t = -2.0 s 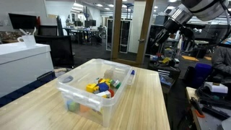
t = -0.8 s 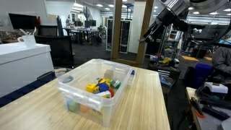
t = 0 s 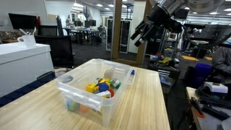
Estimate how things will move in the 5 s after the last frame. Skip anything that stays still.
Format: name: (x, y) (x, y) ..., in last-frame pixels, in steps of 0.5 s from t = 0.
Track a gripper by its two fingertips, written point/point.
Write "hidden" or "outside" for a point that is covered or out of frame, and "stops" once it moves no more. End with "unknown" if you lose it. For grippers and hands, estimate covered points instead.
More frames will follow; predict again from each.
blue toy block: (103, 87) (103, 87) (103, 87) (103, 87) (103, 87) (103, 87) (103, 88) (103, 88) (107, 87) stops
gripper: (132, 40)/(135, 46) (124, 41)/(127, 47) (113, 53)/(115, 61) (111, 62)/(112, 70) (109, 71)/(111, 80) (105, 78)/(107, 88) (104, 81)/(105, 90) (103, 82)/(104, 88) (93, 60)/(94, 66) (99, 48)/(100, 57) (103, 60)/(105, 69)

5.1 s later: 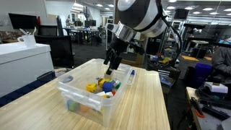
blue toy block: (108, 87) (108, 87) (108, 87) (107, 88) (106, 88) (106, 88) (106, 88) (106, 82) (103, 65) (104, 47) (115, 48)
red, orange and white block stack: (110, 94) (110, 94) (110, 94) (109, 95) (106, 94) (106, 95) (106, 94) stops
gripper: (105, 65)/(108, 74) (107, 73)/(110, 82) (107, 74)/(110, 83) (108, 85)/(112, 95) (99, 81)/(102, 90) (103, 83)/(106, 94) (103, 84)/(105, 92) (102, 78)/(103, 84) (98, 60)/(97, 65) (104, 41)/(101, 43) (118, 42)/(114, 43)

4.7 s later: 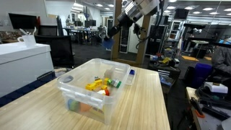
blue toy block: (108, 43) (119, 51) (123, 60) (123, 63) (123, 63) (123, 63) (123, 63) hidden hidden hidden hidden
red, orange and white block stack: (105, 93) (105, 93) (105, 93) (105, 93) (105, 93) (105, 93) (105, 93) (105, 93) (105, 93) (105, 93) (102, 89)
gripper: (108, 38)/(105, 40) (121, 47)/(118, 48) (122, 54)/(117, 56) (121, 52)/(114, 54) (110, 40)/(103, 41) (103, 58)/(100, 63) (110, 79)/(112, 87) (115, 80)/(119, 88) (109, 84)/(114, 93) (102, 85)/(108, 94) (101, 89)/(105, 97)

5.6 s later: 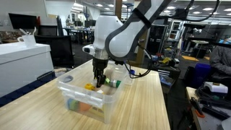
red, orange and white block stack: (97, 83) (99, 71) (101, 51) (116, 42) (124, 55) (122, 63) (120, 67) (119, 70) stops
gripper: (96, 81)/(98, 87) (98, 68)/(99, 75) (102, 50)/(100, 54) (118, 43)/(115, 45) (125, 55)/(122, 57) (123, 64)/(120, 66) (122, 66)/(118, 68) (121, 64)/(115, 66) (115, 49)/(109, 51) (107, 47)/(100, 50) (102, 62)/(99, 68)

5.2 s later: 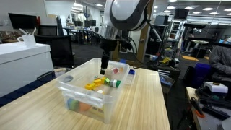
yellow and white block stack: (100, 94) (100, 94) (100, 94) (97, 96) (91, 89) (88, 67) (97, 41) (117, 39) (124, 58) (120, 65) (123, 69)
gripper: (103, 67)/(102, 74) (105, 75)/(112, 84) (97, 81)/(107, 91) (96, 96)/(108, 106) (93, 94)/(98, 99) (89, 73)/(91, 78) (97, 42)/(95, 45) (122, 44)/(120, 45) (125, 62)/(123, 63) (121, 62)/(117, 64) (121, 59)/(116, 63)

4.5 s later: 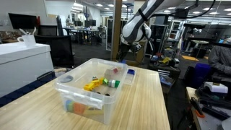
yellow and white block stack: (119, 66) (123, 69) stops
gripper: (121, 62)/(117, 64) (121, 59)/(115, 62) (111, 47)/(105, 49) (101, 51)/(96, 55) (97, 62)/(95, 70) (103, 77)/(106, 86) (92, 78)/(98, 88) (89, 85)/(97, 94) (89, 86)/(94, 92) (87, 84)/(90, 87) (87, 68)/(89, 72)

